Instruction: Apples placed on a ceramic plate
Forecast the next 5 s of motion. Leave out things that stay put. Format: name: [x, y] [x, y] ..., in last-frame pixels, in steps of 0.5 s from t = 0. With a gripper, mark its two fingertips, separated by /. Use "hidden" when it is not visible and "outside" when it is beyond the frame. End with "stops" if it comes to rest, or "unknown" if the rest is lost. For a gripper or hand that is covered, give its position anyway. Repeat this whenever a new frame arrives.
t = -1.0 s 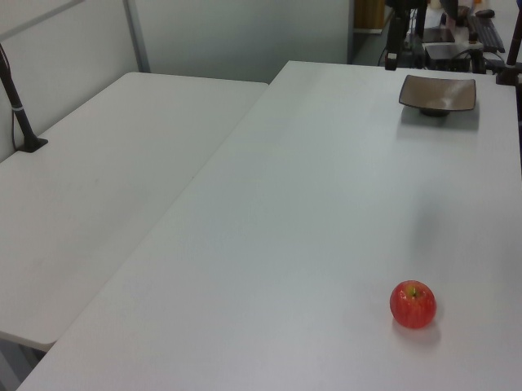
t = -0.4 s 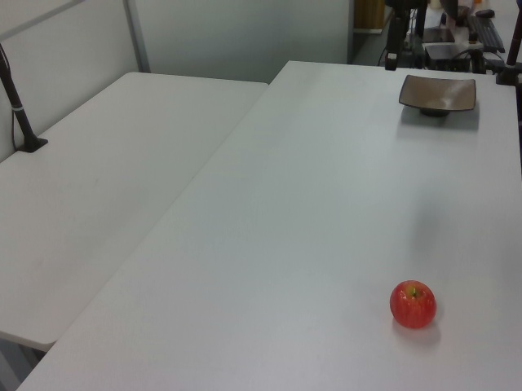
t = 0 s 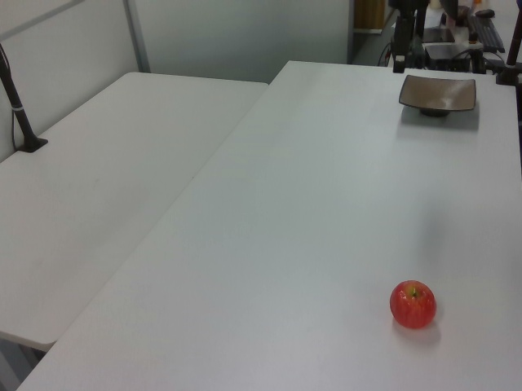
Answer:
red apple: [413, 305] [413, 305] [413, 305] [413, 305] [413, 305] [413, 305] [411, 304] [406, 289] [396, 249] [390, 163] [396, 81]
black robot gripper: [399, 69]/[398, 51] [427, 112]/[416, 93] [447, 194]/[426, 168] [460, 263]/[435, 230] [449, 292]/[426, 257] [445, 309]/[420, 272] [433, 314]/[411, 280] [420, 301]/[404, 272] [410, 261]/[397, 234] [401, 170]/[392, 148] [404, 85]/[398, 69]

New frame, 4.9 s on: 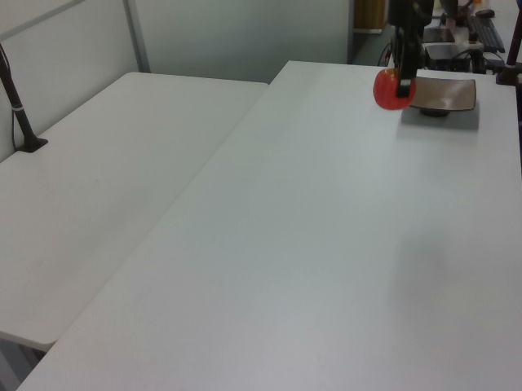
red apple: [394, 89] [403, 48] [418, 39] [429, 65] [435, 80] [436, 88] [438, 93] stops
black robot gripper: [403, 94]/[396, 77] [411, 50]/[405, 37] [426, 42]/[419, 30] [437, 68]/[430, 56] [442, 84]/[435, 71] [443, 91]/[436, 78] [441, 88]/[435, 73] [439, 56]/[432, 44] [422, 20]/[423, 13] [395, 31]/[408, 23] [394, 74]/[405, 57]

